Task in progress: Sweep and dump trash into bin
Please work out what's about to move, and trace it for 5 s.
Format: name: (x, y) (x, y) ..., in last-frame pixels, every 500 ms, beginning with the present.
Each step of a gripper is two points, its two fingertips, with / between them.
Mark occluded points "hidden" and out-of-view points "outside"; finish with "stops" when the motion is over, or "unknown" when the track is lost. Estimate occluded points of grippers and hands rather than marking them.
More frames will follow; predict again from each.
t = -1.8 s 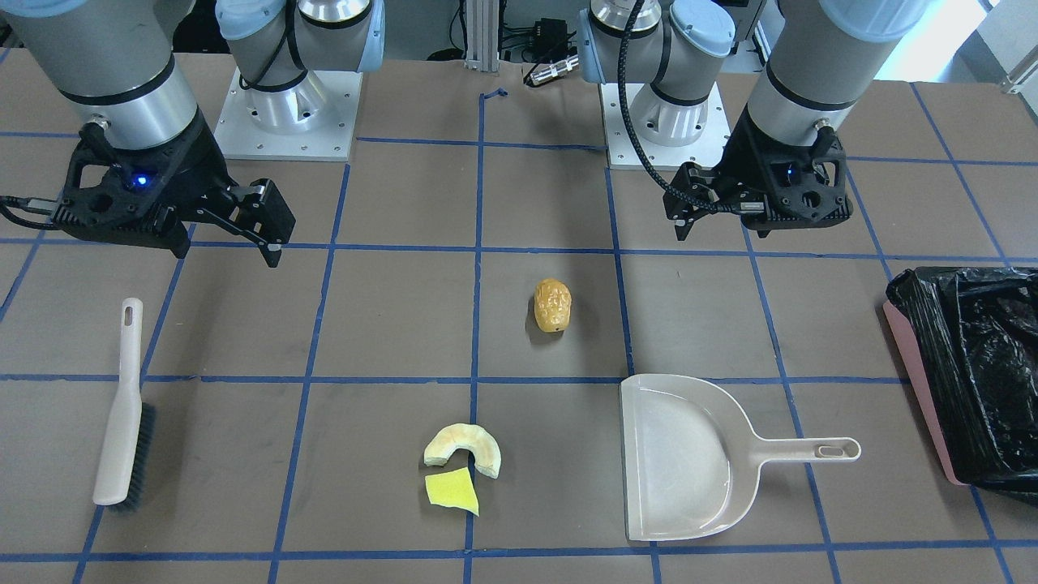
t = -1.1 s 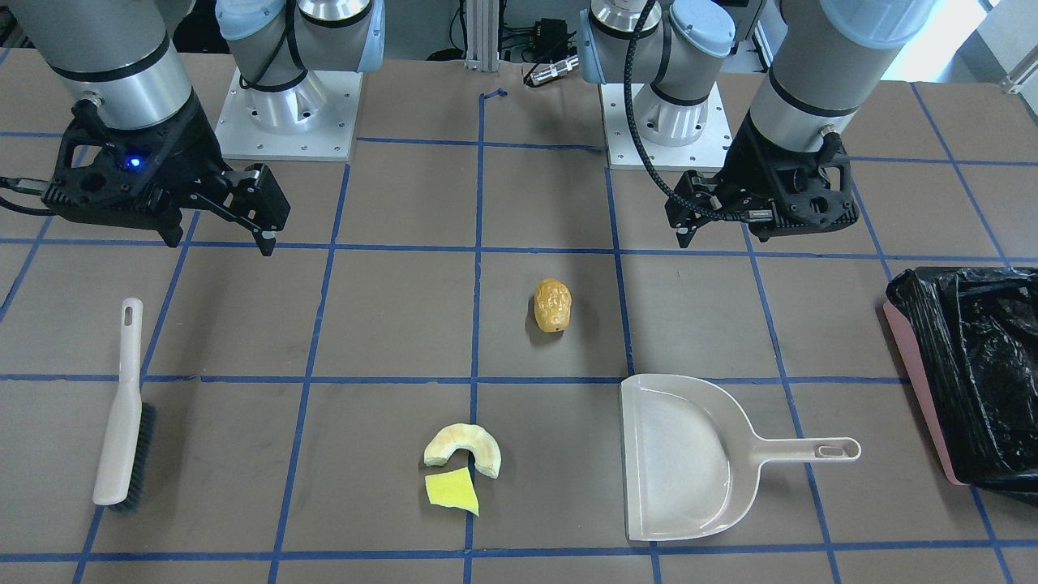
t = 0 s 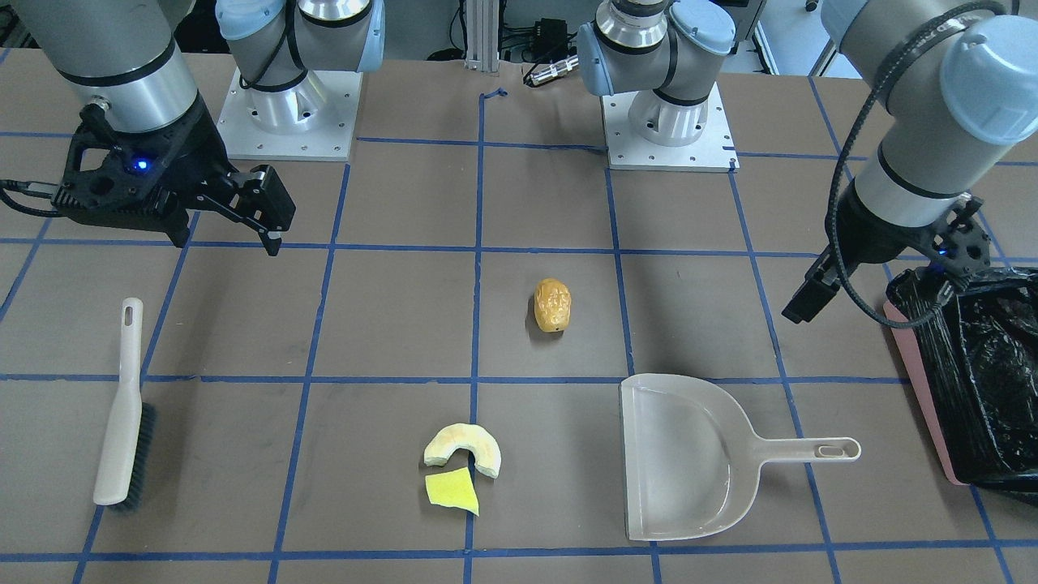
white dustpan: (707, 456) (707, 456) (707, 456) (707, 456) (707, 456) (707, 456) (707, 456) (707, 456) (712, 453) (693, 464) (674, 476)
robot's left gripper: (823, 269)/(789, 317) (817, 320)/(816, 382) (836, 378)/(850, 445) (838, 426)/(857, 495) (821, 415)/(836, 480) (827, 403)/(838, 468) (829, 434)/(842, 500) (809, 420)/(818, 478) (817, 440)/(821, 462) (809, 454)/(816, 477) (782, 463)/(788, 487)
robot's right gripper: (274, 251)/(190, 243) (277, 259)/(195, 252) (250, 269)/(166, 263) (192, 274)/(108, 277) (158, 306)/(79, 313) (151, 319)/(82, 327) (155, 325)/(86, 334) (158, 319)/(93, 329) (163, 322)/(99, 329) (162, 330)/(104, 337) (161, 330)/(110, 336)

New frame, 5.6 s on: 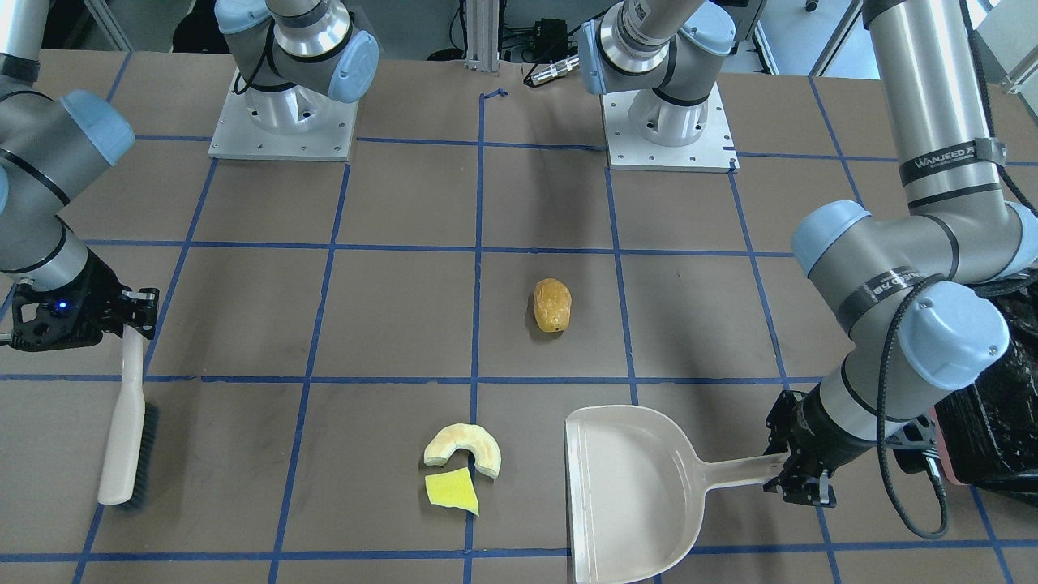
white hand brush: (128, 417) (111, 430) (131, 445) (229, 464) (310, 460) (383, 444) (446, 431) (461, 428) (469, 415) (448, 373) (427, 331)
white dustpan: (652, 490) (633, 488) (616, 483) (600, 472) (589, 467) (579, 465) (570, 462) (566, 459) (570, 459) (601, 466) (632, 473)
pale curved fruit slice: (464, 446) (464, 446) (464, 446) (464, 446) (472, 443) (483, 439) (497, 433) (519, 426) (543, 422) (568, 429) (594, 436)
yellow sponge piece: (452, 490) (452, 490) (452, 490) (452, 490) (458, 490) (467, 491) (482, 487) (530, 461) (574, 442) (604, 448) (633, 453)
robot's left gripper: (763, 465)/(769, 489) (739, 466)/(743, 490) (729, 465)/(732, 488) (709, 460)/(711, 483) (697, 459)/(698, 482) (692, 459)/(693, 482) (678, 458)/(678, 480) (674, 458)/(674, 481) (675, 459)/(675, 481) (703, 464)/(705, 487) (735, 454)/(740, 477)
robot's right gripper: (152, 333)/(131, 336) (146, 337)/(127, 339) (141, 357)/(121, 358) (240, 373)/(221, 373) (356, 368)/(338, 367) (423, 346)/(406, 344) (470, 344)/(453, 344) (504, 341)/(487, 342) (476, 335)/(458, 335) (415, 315)/(396, 314) (416, 259)/(399, 258)

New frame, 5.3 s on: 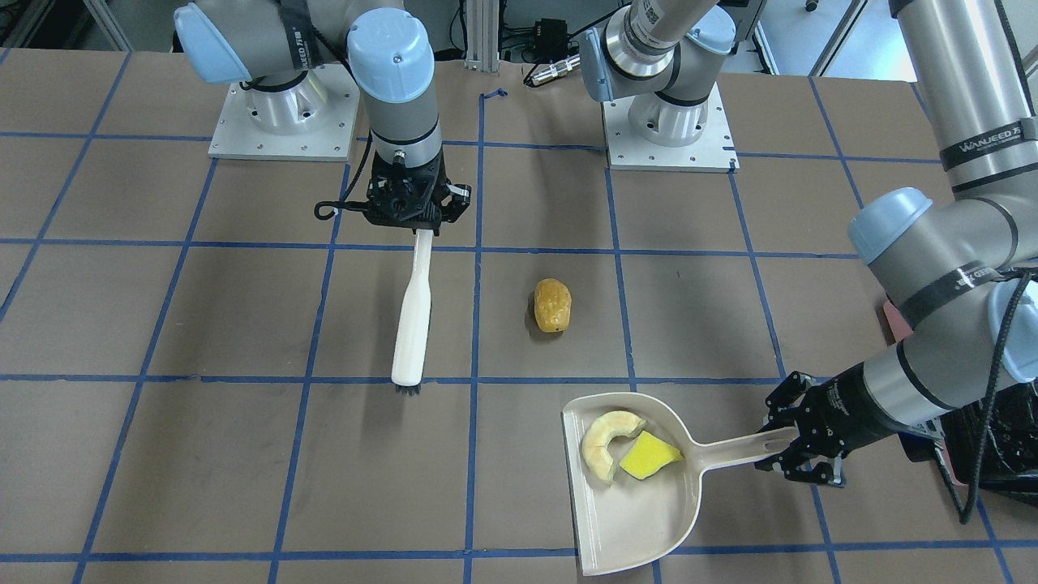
white hand brush: (415, 308) (428, 295) (441, 282) (456, 273) (471, 263) (482, 256) (482, 256) (482, 257) (482, 259) (483, 257) (487, 250)
white dustpan: (649, 477) (657, 459) (662, 447) (663, 446) (664, 445) (665, 444) (665, 444) (664, 440) (664, 436) (662, 412) (660, 360)
pale curved fruit slice: (608, 440) (616, 423) (621, 412) (622, 411) (622, 410) (623, 409) (623, 409) (622, 405) (622, 401) (620, 380) (618, 331)
yellow sponge piece: (649, 456) (655, 441) (659, 431) (661, 430) (662, 429) (663, 428) (663, 428) (663, 425) (663, 422) (662, 401) (659, 352)
robot's left gripper: (752, 443)/(757, 467) (762, 437)/(766, 459) (766, 437)/(769, 458) (772, 435)/(773, 447) (779, 419)/(781, 453) (768, 412)/(776, 457) (775, 418)/(791, 463) (767, 409)/(781, 451) (771, 421)/(778, 443) (765, 398)/(770, 420) (764, 346)/(769, 366)
robot's right gripper: (435, 232)/(418, 230) (447, 224)/(431, 222) (470, 206)/(453, 204) (492, 188)/(476, 185) (501, 185)/(486, 182) (502, 187)/(487, 185) (503, 187)/(487, 185) (502, 190)/(487, 187) (502, 190)/(487, 188) (503, 190)/(487, 187) (507, 183)/(492, 180)

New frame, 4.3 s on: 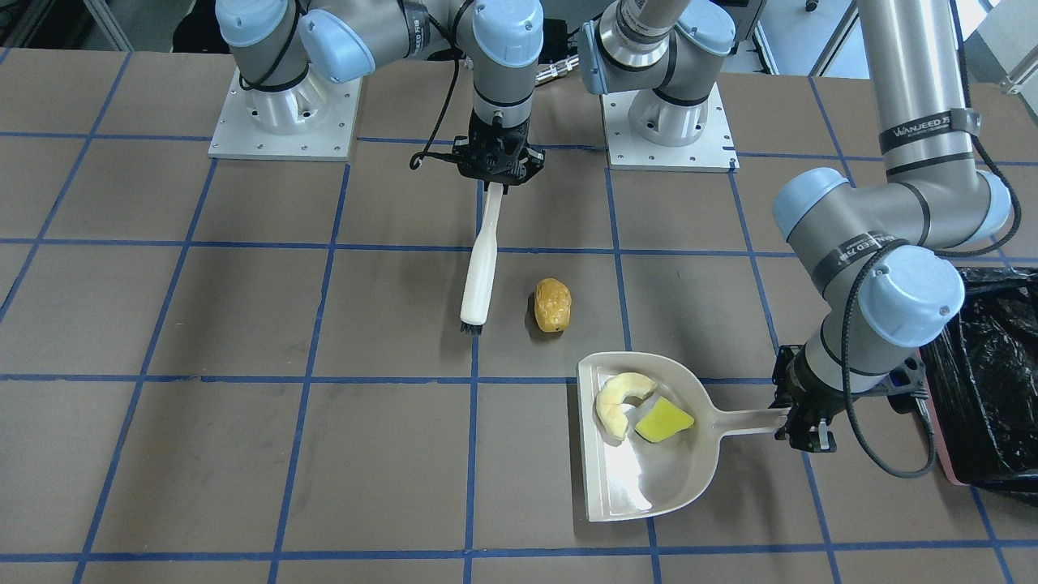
white hand brush: (482, 260) (485, 253) (494, 245) (505, 237) (523, 243) (541, 249) (551, 255) (521, 259) (492, 264) (430, 288) (318, 334)
white dustpan: (663, 433) (661, 381) (659, 348) (657, 329) (637, 322) (617, 315) (601, 311) (605, 319) (609, 326) (639, 342) (714, 361)
orange-brown potato: (553, 305) (552, 304) (551, 303) (551, 303) (561, 314) (571, 325) (580, 336) (588, 347) (595, 358) (628, 378) (708, 400)
pale curved fruit slice: (621, 399) (619, 350) (619, 321) (621, 304) (607, 294) (593, 285) (581, 279) (581, 287) (581, 295) (604, 310) (673, 327)
yellow sponge piece: (663, 420) (660, 371) (659, 341) (660, 322) (641, 314) (621, 306) (606, 301) (609, 309) (613, 317) (640, 331) (712, 348)
robot's left gripper: (773, 413)/(779, 436) (753, 362)/(757, 382) (777, 324)/(783, 344) (756, 305)/(762, 323) (734, 290)/(739, 307) (709, 285)/(713, 301) (691, 291)/(695, 308) (679, 304)/(682, 321) (684, 312)/(687, 329) (737, 331)/(743, 351) (814, 346)/(823, 367)
robot's right gripper: (503, 190)/(487, 187) (504, 188)/(489, 185) (512, 178)/(497, 175) (522, 171)/(507, 169) (535, 179)/(520, 176) (565, 196)/(550, 194) (571, 193)/(556, 191) (558, 183)/(543, 181) (525, 176)/(509, 173) (463, 195)/(445, 193) (333, 243)/(312, 242)

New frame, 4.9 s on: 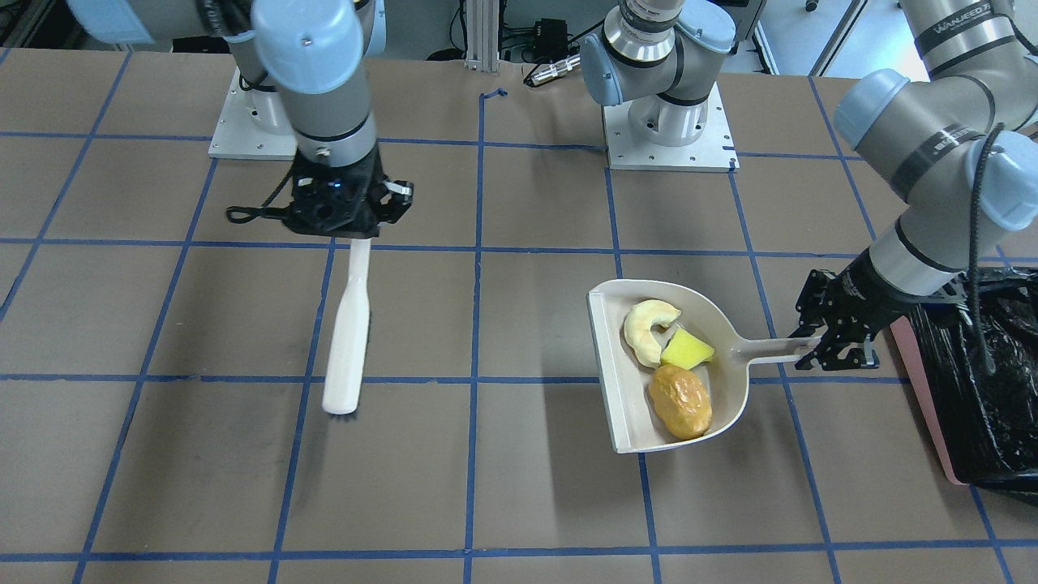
white hand brush: (350, 328) (236, 351) (155, 376) (137, 404) (120, 432) (117, 438) (117, 439) (117, 437) (118, 434) stops
white dustpan: (688, 362) (781, 359) (869, 361) (947, 372) (1025, 384) (1036, 375) (1036, 362) hidden hidden hidden hidden
orange-brown potato: (680, 401) (779, 399) (845, 397) hidden hidden hidden hidden hidden hidden hidden hidden
pale curved fruit slice: (647, 328) (737, 324) (826, 325) (914, 336) (1002, 347) hidden hidden hidden hidden (968, 359) (968, 352)
yellow sponge piece: (686, 349) (779, 345) (840, 342) hidden hidden hidden hidden hidden hidden hidden hidden
robot's left gripper: (790, 346)/(798, 367) (882, 341)/(893, 363) (983, 347)/(997, 369) outside outside outside outside outside outside outside outside
robot's right gripper: (375, 231)/(355, 229) (241, 256)/(219, 254) (177, 269)/(154, 268) (137, 304)/(115, 303) (150, 334)/(130, 334) (150, 357)/(131, 356) (150, 359)/(131, 359) (141, 343)/(122, 343) (140, 340)/(121, 340) (149, 343)/(130, 343) (153, 342)/(134, 341)

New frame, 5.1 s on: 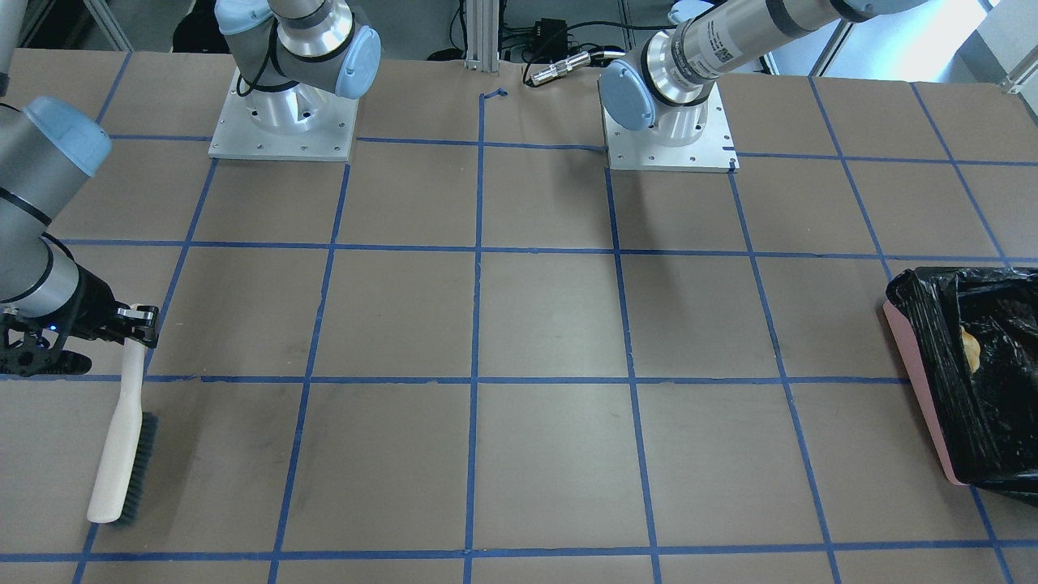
white dustpan: hidden hidden hidden hidden hidden hidden hidden hidden hidden (1036, 388) (978, 392)
robot's right gripper: (154, 341)/(136, 341) (156, 341)/(137, 341) (154, 348)/(123, 347) (153, 351)/(97, 350) (142, 337)/(69, 335) (165, 289)/(85, 290) (218, 263)/(136, 266) (248, 253)/(167, 254) (284, 242)/(204, 241) (295, 239)/(214, 238) (297, 241)/(216, 240)

